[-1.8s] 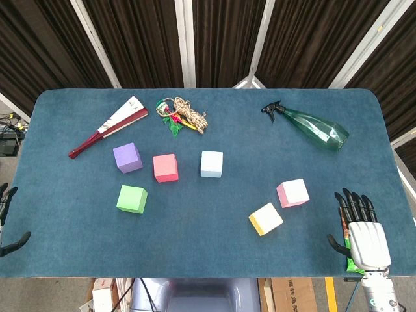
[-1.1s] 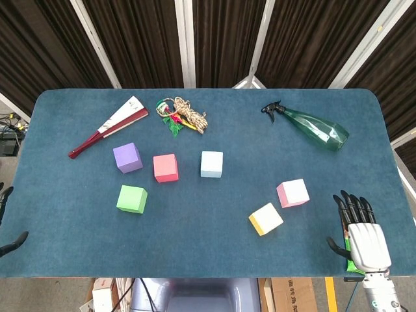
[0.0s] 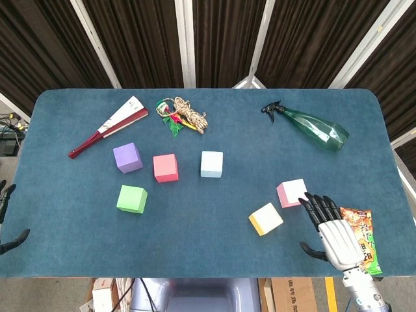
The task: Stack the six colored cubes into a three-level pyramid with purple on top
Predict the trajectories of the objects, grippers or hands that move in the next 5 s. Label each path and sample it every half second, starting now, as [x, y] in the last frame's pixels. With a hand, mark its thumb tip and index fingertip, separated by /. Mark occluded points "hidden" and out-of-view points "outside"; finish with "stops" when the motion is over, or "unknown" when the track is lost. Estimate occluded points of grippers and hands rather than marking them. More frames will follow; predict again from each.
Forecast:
left robot hand: [29, 230]/[15, 185] [29, 225]/[15, 179] [55, 200]/[51, 153] [91, 187]/[90, 142] [125, 174]/[125, 131] [146, 177]/[146, 138] [156, 181]/[159, 143] [162, 181]/[164, 148] [166, 180]/[168, 151] [165, 178]/[167, 151] [167, 176]/[169, 151]
right robot hand: [301, 243]/[300, 199] [304, 248]/[305, 204] [304, 248]/[304, 205] [307, 243]/[307, 201] [309, 240]/[311, 198] [311, 239]/[313, 198] [313, 239]/[315, 197] [315, 239]/[318, 196] [316, 237]/[320, 195] stops

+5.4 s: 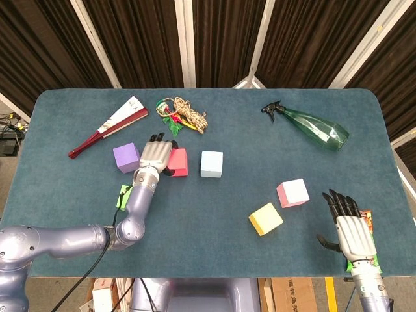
red cube: [176, 162] [181, 160] [183, 160] [187, 161] [189, 161] [190, 163] stops
left robot hand: [174, 172]/[177, 147] [178, 170]/[183, 145] [181, 170]/[186, 145] [185, 170]/[189, 146] [187, 171]/[192, 146] [189, 172]/[193, 148] [189, 173]/[193, 149] [188, 173]/[192, 149] [188, 172]/[192, 148] [190, 173]/[193, 149] [191, 174]/[195, 149]
right robot hand: [318, 235]/[323, 193] [318, 235]/[324, 193] [318, 235]/[324, 193] [320, 235]/[326, 193] [321, 234]/[327, 192] [321, 234]/[328, 192] [321, 233]/[328, 191] [321, 233]/[329, 191] [322, 233]/[330, 191] stops

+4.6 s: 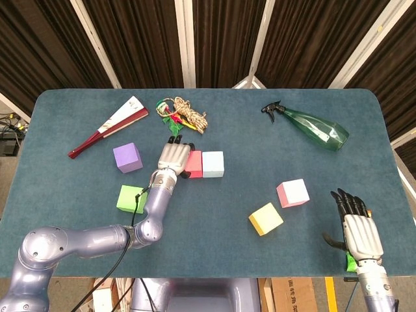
left robot hand: [190, 174]/[194, 150] [191, 174]/[196, 149] [191, 175]/[197, 141] [187, 170]/[194, 131] [161, 166]/[167, 121] [96, 184]/[92, 140] [70, 214]/[60, 169] [64, 214]/[50, 169] [60, 213]/[42, 169] stops
right robot hand: [324, 233]/[332, 192] [326, 233]/[333, 192] [326, 233]/[334, 192] [326, 234]/[334, 192] [323, 235]/[330, 193] [320, 235]/[326, 194] [320, 235]/[324, 193] [297, 240]/[287, 201] [276, 243]/[256, 207] [269, 237]/[250, 207] [268, 233]/[251, 204]

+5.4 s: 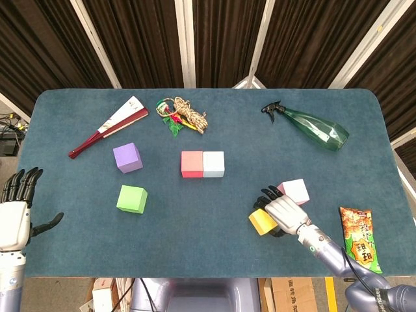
yellow cube: [266, 219] [266, 220] [264, 220] [259, 207] [256, 178] [256, 158] [254, 157] [248, 159] [240, 160] [237, 161] [236, 162]
left robot hand: [63, 214]/[42, 170] [64, 214]/[44, 170] [64, 213]/[44, 170] [60, 212]/[39, 170] [56, 210]/[31, 168] [54, 209]/[29, 167] stops
right robot hand: [270, 232]/[254, 206] [271, 232]/[256, 208] [270, 232]/[255, 208] [263, 219]/[251, 194] [256, 191]/[250, 162] [254, 170]/[253, 139] [251, 168]/[252, 139] [245, 170]/[246, 142] [237, 169]/[238, 143] [234, 171]/[235, 144] [233, 172]/[234, 145]

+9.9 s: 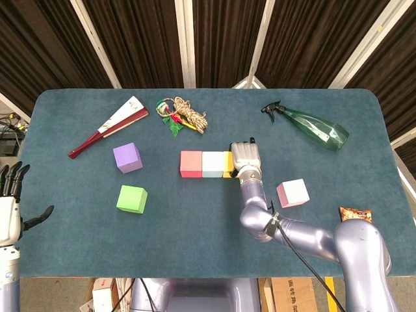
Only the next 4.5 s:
right robot hand: [231, 174]/[231, 149] [232, 175]/[231, 149] [232, 176]/[231, 149] [233, 178]/[231, 148] [237, 178]/[234, 144] [253, 180]/[252, 142] [277, 187]/[275, 147] [291, 201]/[287, 163] [298, 207]/[292, 170] [300, 207]/[294, 175]

